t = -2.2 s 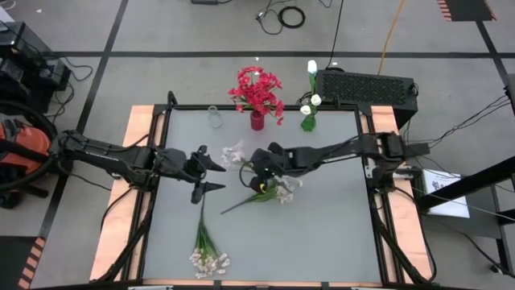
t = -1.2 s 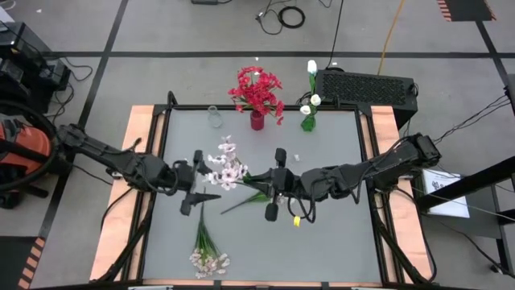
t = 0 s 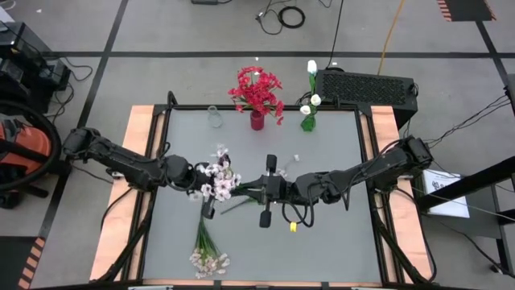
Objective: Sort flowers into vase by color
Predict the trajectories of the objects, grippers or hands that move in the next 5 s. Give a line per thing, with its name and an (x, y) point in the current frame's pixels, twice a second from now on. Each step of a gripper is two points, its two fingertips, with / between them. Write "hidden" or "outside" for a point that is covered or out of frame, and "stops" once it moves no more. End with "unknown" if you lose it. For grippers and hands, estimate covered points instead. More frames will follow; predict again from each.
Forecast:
pale pink flower bunch: (220, 179) (207, 164) (207, 159) (209, 157) (209, 158) (209, 159) (207, 162) (202, 158) (194, 134) (189, 99) (188, 77)
robot's left gripper: (247, 192)/(246, 194) (235, 177)/(235, 178) (220, 165)/(220, 167) (231, 169)/(230, 171) (231, 168)/(230, 170) (231, 168)/(228, 179) (230, 166)/(226, 182) (224, 170)/(224, 171) (210, 140)/(210, 141) (206, 109)/(206, 110) (198, 83)/(198, 83)
robot's right gripper: (236, 186)/(236, 185) (245, 186)/(247, 176) (244, 183)/(248, 171) (236, 182)/(240, 169) (237, 175)/(237, 174) (238, 176)/(238, 175) (238, 176)/(238, 176) (238, 177)/(238, 176) (253, 183)/(256, 174) stops

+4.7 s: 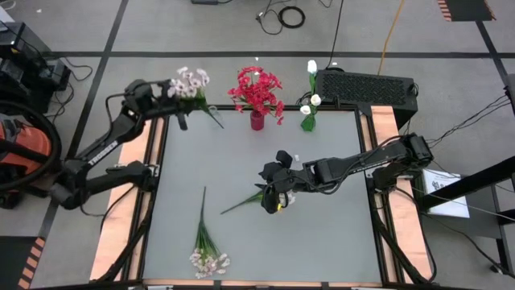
pale pink flower bunch: (192, 89) (185, 69) (186, 68) (185, 66) (193, 71) (203, 84) stops
robot's left gripper: (204, 100)/(205, 101) (198, 80)/(198, 80) (198, 79)/(198, 80) (196, 76)/(196, 77) (202, 82)/(203, 84) (200, 90)/(206, 96) (182, 95)/(191, 101) (176, 119)/(180, 130) (200, 155)/(197, 167) (224, 185)/(222, 198) (238, 200)/(238, 212)
robot's right gripper: (256, 184)/(259, 175) (257, 184)/(260, 174) (256, 178)/(260, 169) (256, 177)/(260, 168) (256, 177)/(259, 167) (256, 177)/(259, 167) (257, 175)/(259, 166) (258, 173)/(261, 164) (266, 174)/(269, 165) (270, 175)/(273, 165) (270, 174)/(274, 165)

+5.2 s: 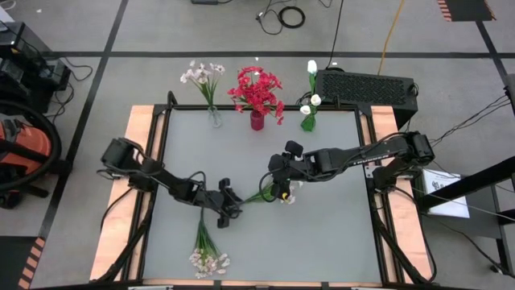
pale pink flower bunch: (272, 193) (271, 205) (253, 172) (249, 165) (245, 158) (251, 163) (260, 172) (252, 162) (239, 154) (237, 152) (202, 138)
robot's left gripper: (241, 202)/(241, 212) (242, 202)/(242, 203) (218, 176)/(218, 177) (189, 145)/(189, 146) (214, 157)/(214, 158) (231, 175)/(231, 176) (237, 172)/(237, 175) (225, 152)/(225, 170) (239, 150)/(240, 169) (244, 155)/(245, 165) (220, 139)/(220, 141)
robot's right gripper: (270, 174)/(274, 165) (270, 174)/(274, 165) (284, 157)/(289, 147) (268, 155)/(273, 145) (237, 165)/(241, 153) (237, 179)/(238, 166) (238, 174)/(238, 172) (238, 166)/(238, 166) (239, 164)/(239, 164) (239, 163)/(239, 163) (240, 168)/(242, 160)

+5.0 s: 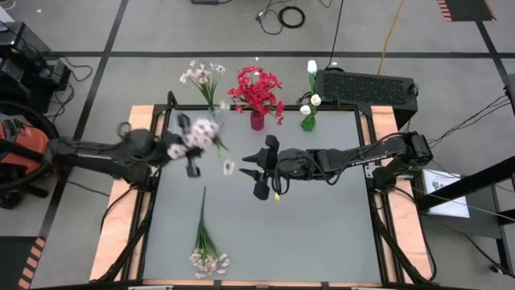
pale pink flower bunch: (202, 138) (201, 84) (210, 82) (211, 82) (211, 83) (212, 84) stops
robot's left gripper: (220, 139)/(220, 141) (206, 93)/(206, 93) (216, 89)/(217, 89) (217, 88)/(218, 89) (216, 87)/(217, 88) (217, 89)/(218, 89) (216, 92)/(219, 96) (201, 96)/(208, 104) (205, 106)/(210, 115) (216, 170)/(212, 183) (206, 199)/(198, 209)
robot's right gripper: (240, 168)/(242, 160) (241, 166)/(245, 155) (243, 164)/(247, 154) (243, 164)/(247, 154) (243, 164)/(247, 154) (243, 164)/(247, 154) (243, 165)/(247, 154) (244, 165)/(247, 154) (244, 165)/(247, 155) (251, 174)/(254, 164) (261, 182)/(262, 172)

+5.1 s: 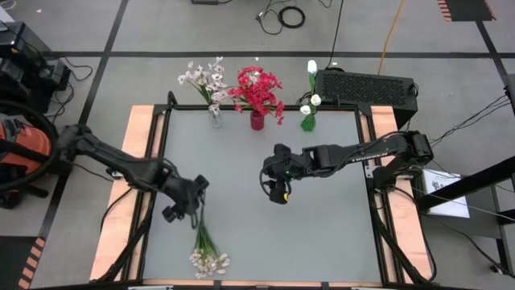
pale pink flower bunch: (208, 249) (208, 249) (217, 248) (231, 245) (214, 190) (214, 173) (219, 163) (216, 149) (208, 144) (205, 140) (206, 132)
robot's left gripper: (204, 203)/(196, 212) (205, 211)/(195, 215) (204, 215)/(202, 215) (208, 218)/(208, 218) (211, 180)/(211, 180) (227, 181)/(227, 181) (239, 181)/(239, 181) (239, 159)/(238, 176) (231, 146)/(233, 161) (230, 157)/(231, 164) (230, 150)/(230, 151)
robot's right gripper: (262, 183)/(263, 173) (263, 185)/(264, 175) (263, 185)/(263, 175) (261, 181)/(261, 170) (238, 175)/(239, 163) (236, 184)/(236, 171) (236, 179)/(236, 177) (239, 169)/(239, 169) (242, 165)/(242, 165) stops

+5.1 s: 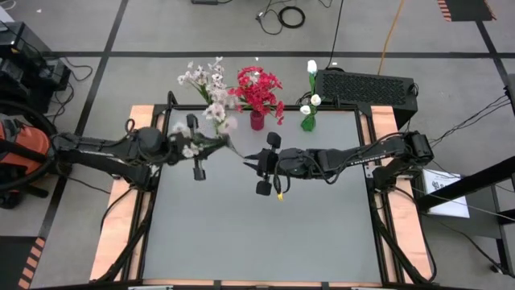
pale pink flower bunch: (206, 130) (176, 93) (174, 84) (180, 83) (180, 83) (181, 88) (180, 93) stops
robot's left gripper: (228, 143)/(228, 144) (192, 104)/(192, 105) (190, 96)/(190, 96) (197, 95)/(197, 95) (196, 94)/(197, 95) (199, 98)/(201, 98) (193, 110)/(201, 114) (206, 142)/(210, 149) (204, 164)/(202, 174) (206, 173)/(206, 175) (208, 170)/(208, 170)
robot's right gripper: (244, 163)/(244, 160) (247, 166)/(250, 155) (247, 166)/(250, 155) (247, 166)/(250, 155) (247, 166)/(250, 155) (247, 166)/(250, 155) (247, 166)/(250, 155) (247, 167)/(249, 156) (257, 178)/(257, 173) (262, 188)/(262, 188) (281, 196)/(281, 196)

